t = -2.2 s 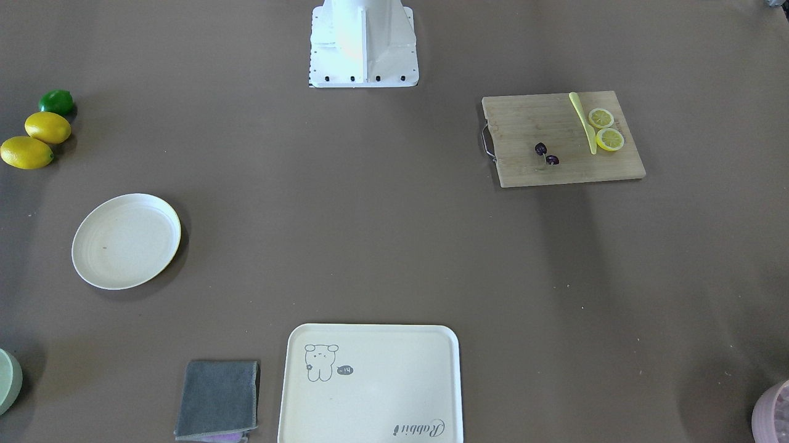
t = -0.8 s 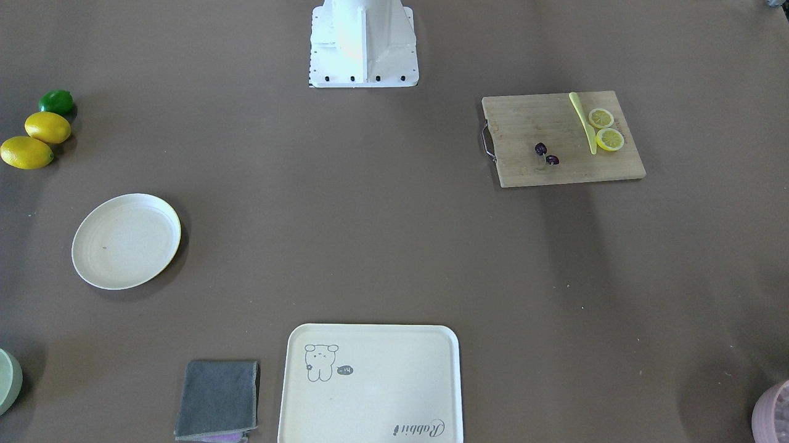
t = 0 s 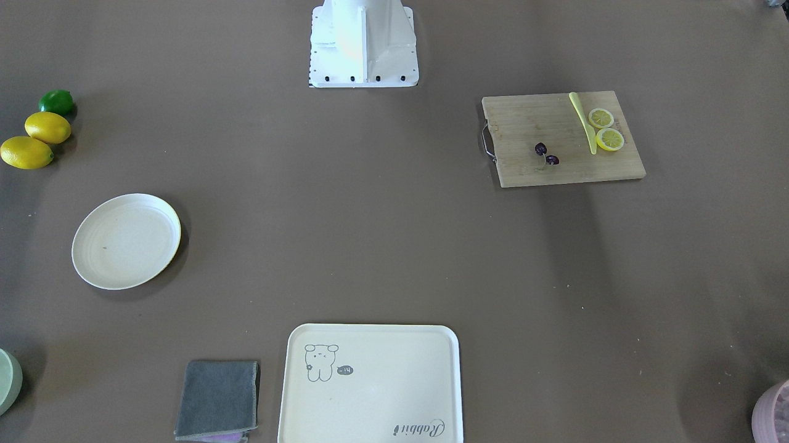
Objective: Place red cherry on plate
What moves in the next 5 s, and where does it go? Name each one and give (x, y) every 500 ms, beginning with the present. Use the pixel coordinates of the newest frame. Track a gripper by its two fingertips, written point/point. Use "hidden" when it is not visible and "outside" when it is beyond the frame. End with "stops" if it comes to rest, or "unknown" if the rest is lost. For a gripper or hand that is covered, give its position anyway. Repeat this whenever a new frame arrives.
white round plate: (126, 241) (126, 241) (126, 241) (126, 241) (126, 241) (126, 241) (126, 241) (135, 236) (145, 230) (219, 226) (294, 221)
robot's right gripper: outside outside outside outside (16, 241)/outside (89, 240)/(44, 246) (106, 232)/(64, 238) (100, 236)/(84, 238) (97, 237)/(94, 237) (131, 236)/(129, 236) (224, 231)/(222, 232)

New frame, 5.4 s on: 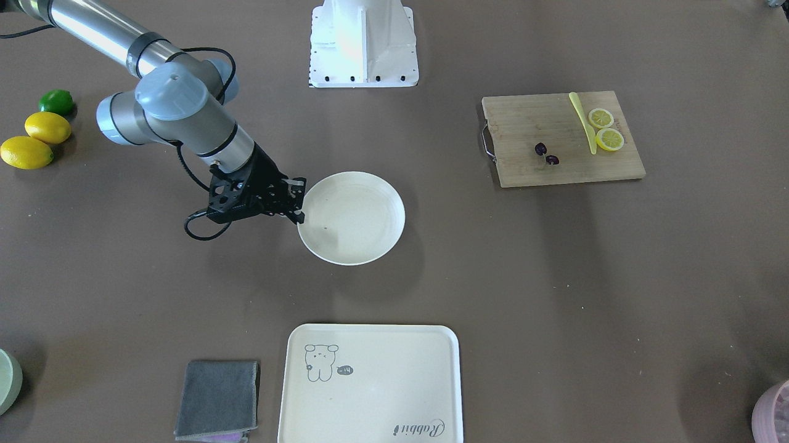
white round plate: (351, 218) (360, 221) (368, 224) (377, 228) stops
robot's left gripper: outside outside outside (778, 186)/(739, 188) (665, 178)/(626, 183) (586, 145)/(546, 156) (553, 155)/(516, 165) (569, 156)/(534, 166) (567, 151)/(532, 160) (558, 145)/(523, 153) (551, 145)/(527, 150)
robot's right gripper: (298, 222)/(296, 222) (327, 223)/(325, 224) (335, 221)/(311, 226) (294, 226)/(252, 232) (208, 230)/(165, 238) (172, 231)/(128, 241) (165, 234)/(120, 243) (160, 236)/(115, 245) (158, 237)/(112, 246) stops

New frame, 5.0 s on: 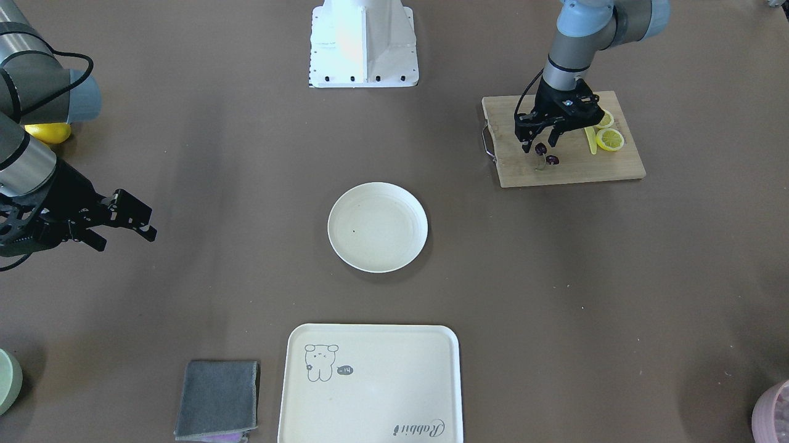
pair of dark red cherries: (546, 155) (546, 155) (546, 155) (546, 155) (546, 155) (547, 157) (550, 165) (515, 177) (459, 192) (404, 206) (391, 215)
robot's left gripper: (551, 145)/(526, 151) (558, 143)/(534, 148) (555, 142)/(532, 147) (551, 143)/(528, 148) (546, 146)/(534, 148) (542, 148)/(539, 149) (551, 153)/(548, 154) (497, 167)/(494, 167) (428, 176)/(424, 176) (391, 195)/(387, 195) (381, 203)/(377, 203)

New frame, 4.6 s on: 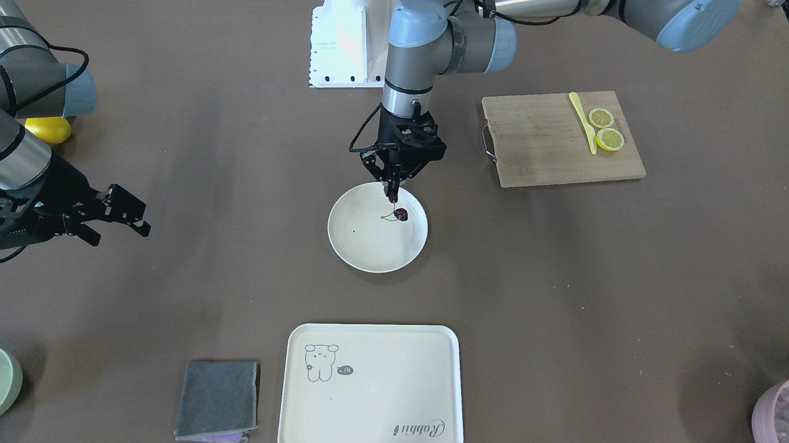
pair of dark red cherries: (397, 208) (390, 216) (384, 224) stops
robot's left gripper: (389, 196)/(385, 197) (381, 203)/(377, 203) (397, 201)/(368, 203) (466, 214)/(420, 215) (585, 244)/(535, 249) (695, 256)/(647, 267) outside outside outside outside outside
robot's right gripper: (147, 233)/(101, 242) (147, 234)/(101, 242) (147, 233)/(102, 242) (136, 235)/(90, 242) (47, 245)/outside outside outside outside outside outside outside

